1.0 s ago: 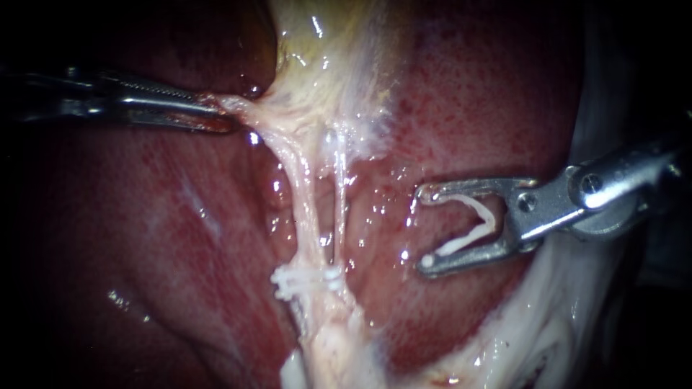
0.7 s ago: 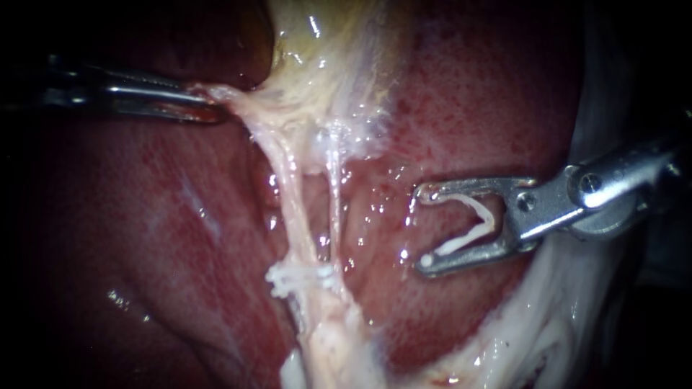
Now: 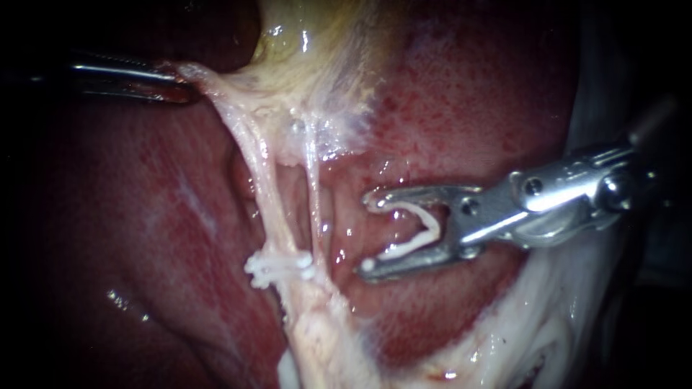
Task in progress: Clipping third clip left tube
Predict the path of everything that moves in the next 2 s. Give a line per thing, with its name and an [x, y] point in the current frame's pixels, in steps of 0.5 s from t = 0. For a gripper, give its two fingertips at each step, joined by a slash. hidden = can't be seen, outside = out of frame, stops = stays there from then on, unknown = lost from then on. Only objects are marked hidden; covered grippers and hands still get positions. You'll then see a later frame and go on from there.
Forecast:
white V-shaped surgical clip: [407, 231] [332, 221] [327, 226] [291, 225] [263, 225]
right gripper: [365, 199]/[359, 272] [299, 194]/[287, 252] [291, 205]/[282, 256] [252, 203]/[243, 254] [222, 201]/[211, 252]

